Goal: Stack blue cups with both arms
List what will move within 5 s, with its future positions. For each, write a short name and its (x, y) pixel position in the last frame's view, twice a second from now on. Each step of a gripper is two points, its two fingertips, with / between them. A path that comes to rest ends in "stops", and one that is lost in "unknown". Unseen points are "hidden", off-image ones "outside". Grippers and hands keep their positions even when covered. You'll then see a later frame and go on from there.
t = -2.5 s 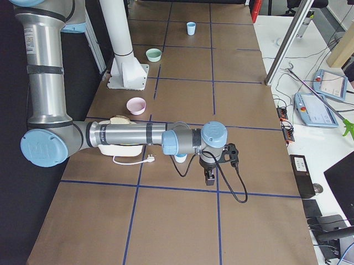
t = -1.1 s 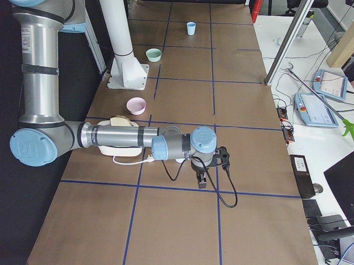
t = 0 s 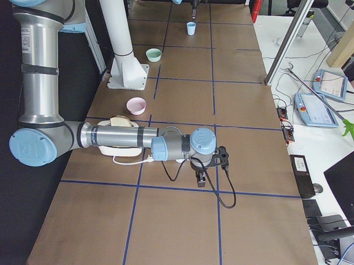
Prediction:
light blue cup: (191, 28) (191, 28) (192, 36) (194, 49) (195, 60) (192, 67) (189, 73) stops
left gripper: (194, 19)/(194, 17) (191, 23)/(191, 21) (191, 33)/(191, 31) (194, 46)/(194, 44) (195, 57)/(195, 55) (192, 64)/(192, 61) (189, 70)/(189, 67) (193, 69)/(193, 66) (197, 63)/(197, 60) (201, 56)/(201, 53) (203, 51)/(203, 48)
right gripper: (201, 187)/(201, 182) (201, 186)/(201, 182) (201, 186)/(201, 181) (201, 185)/(201, 181) (201, 185)/(201, 180) (200, 184)/(200, 179) (200, 183)/(200, 178) (200, 177)/(200, 173) (193, 173)/(193, 168) (184, 170)/(184, 165) (186, 162)/(186, 157)

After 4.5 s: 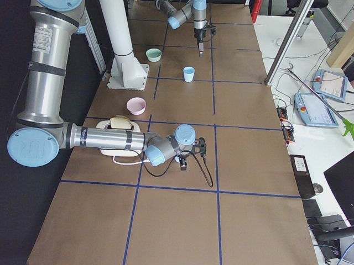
light blue cup: (180, 155) (183, 149) (186, 144) (190, 121) (195, 79) (193, 66) (191, 65) (190, 66) (189, 69) (189, 71) (189, 72)
left gripper: (201, 56)/(201, 54) (203, 51)/(203, 48) (204, 46)/(204, 43) (206, 40)/(206, 37) (206, 33)/(206, 31) (206, 33)/(206, 31) (206, 34)/(206, 32) (206, 34)/(206, 32) (206, 31)/(206, 29) (205, 28)/(205, 26) (207, 16)/(207, 14)
right gripper: (184, 170)/(184, 165) (186, 162)/(186, 157) (188, 154)/(188, 150) (192, 128)/(191, 124) (196, 80)/(195, 77) (193, 65)/(193, 63) (190, 64)/(190, 62) (189, 66)/(189, 63) (191, 76)/(191, 73) (193, 87)/(193, 84) (204, 122)/(204, 118)

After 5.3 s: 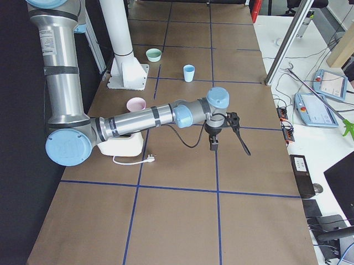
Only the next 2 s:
right gripper: (213, 150)/(213, 146) (215, 172)/(215, 168) (216, 188)/(216, 183) stops

